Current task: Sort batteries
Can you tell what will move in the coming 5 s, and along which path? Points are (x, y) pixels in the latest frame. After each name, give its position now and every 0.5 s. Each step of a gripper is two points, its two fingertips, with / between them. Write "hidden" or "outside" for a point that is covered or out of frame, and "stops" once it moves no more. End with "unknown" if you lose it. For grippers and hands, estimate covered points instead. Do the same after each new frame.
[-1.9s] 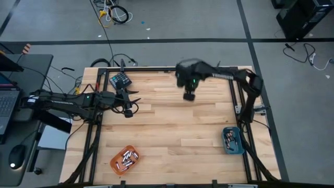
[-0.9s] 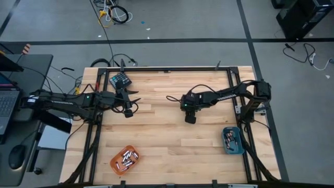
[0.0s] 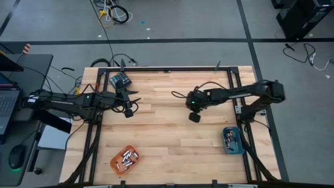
black and copper battery: (167, 72) (167, 72) (167, 72) (167, 72) (167, 72) hidden (167, 72) (166, 72) (164, 73) (160, 74) (157, 75)
robot's right gripper: (189, 109)/(190, 109) (222, 132)/(222, 132) (232, 144)/(235, 143) (204, 117)/(206, 116) (177, 76)/(177, 76) (159, 69)/(159, 69) (168, 71)/(168, 71) (168, 73)/(168, 73) (163, 68)/(163, 68) (166, 71)/(166, 71) (159, 71)/(159, 71)

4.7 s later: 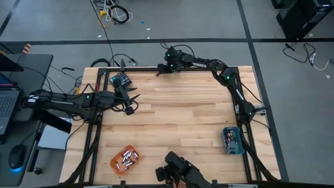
robot's left gripper: (137, 89)/(140, 94) (137, 88)/(140, 94) (154, 81)/(154, 82) (156, 77)/(157, 78) (156, 71)/(159, 74) (154, 71)/(158, 75) (153, 73)/(157, 77) (154, 76)/(157, 79) (156, 77)/(159, 79) (157, 78)/(158, 78) (170, 84)/(170, 85)
robot's right gripper: (162, 73)/(162, 73) (160, 69)/(160, 69) (180, 69)/(180, 69) (188, 86)/(188, 86) (201, 85)/(201, 85) (201, 88)/(202, 88) (201, 87)/(201, 87) (201, 86)/(201, 86) (201, 83)/(201, 83) (201, 83)/(201, 83) (207, 84)/(207, 84)

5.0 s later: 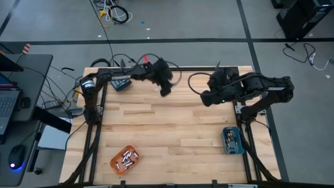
robot's left gripper: (170, 84)/(170, 85) (186, 105)/(186, 106) (181, 113)/(181, 114) (171, 121)/(171, 121) (171, 117)/(171, 117) (171, 117)/(171, 117) (171, 117)/(171, 117) (171, 115)/(171, 117) (165, 110)/(164, 119) (165, 114)/(163, 124) (157, 117)/(155, 128)
robot's right gripper: (207, 84)/(207, 84) (203, 109)/(204, 109) (194, 125)/(194, 124) (185, 126)/(185, 126) (174, 124)/(175, 121) (172, 122)/(174, 117) (172, 122)/(174, 117) (173, 119)/(173, 118) (205, 126)/(205, 124) (233, 134)/(234, 132) (232, 135)/(236, 129)

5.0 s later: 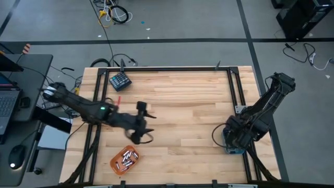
orange tray of batteries: (125, 160) (125, 160) (125, 160) (125, 160) (125, 160) (125, 160) (123, 157) (122, 151) (121, 149) (120, 148) (120, 147)
robot's left gripper: (157, 117)/(155, 128) (126, 109)/(127, 121) (117, 100)/(118, 111) (126, 127)/(125, 137) (126, 145)/(126, 152) (126, 151)/(125, 154) (127, 150)/(127, 150) (121, 142)/(121, 142) (121, 135)/(121, 135) (127, 118)/(127, 118) (126, 115)/(126, 115)
robot's right gripper: (232, 135)/(236, 129) (207, 127)/(209, 122) (201, 118)/(202, 114) (196, 120)/(196, 117) (196, 120)/(196, 118) (196, 121)/(196, 121) (196, 121)/(196, 121) (196, 121)/(196, 121) (196, 118)/(196, 118) (226, 127)/(226, 127) (231, 134)/(231, 134)

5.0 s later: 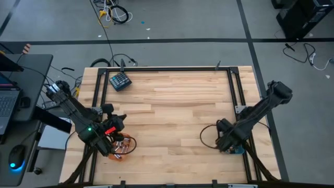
black and copper battery: (232, 148) hidden hidden (223, 145) stops
black and copper battery: (232, 151) (231, 151) (228, 149) stops
blue tray of batteries: (233, 140) (231, 140) (225, 138) (222, 138) stops
robot's left gripper: (126, 115)/(126, 115) (126, 115)/(126, 115) (126, 115)/(126, 115) (126, 115)/(126, 115) (144, 138)/(144, 138) (120, 108)/(120, 108) (121, 108)/(121, 108) (130, 117)/(130, 117) stops
robot's right gripper: (231, 134)/(231, 134) (223, 137)/(223, 137) (215, 135)/(215, 135) (216, 128)/(216, 128) (182, 118)/(182, 118) (210, 109)/(210, 109) (220, 105)/(220, 105) (211, 110)/(211, 110) stops

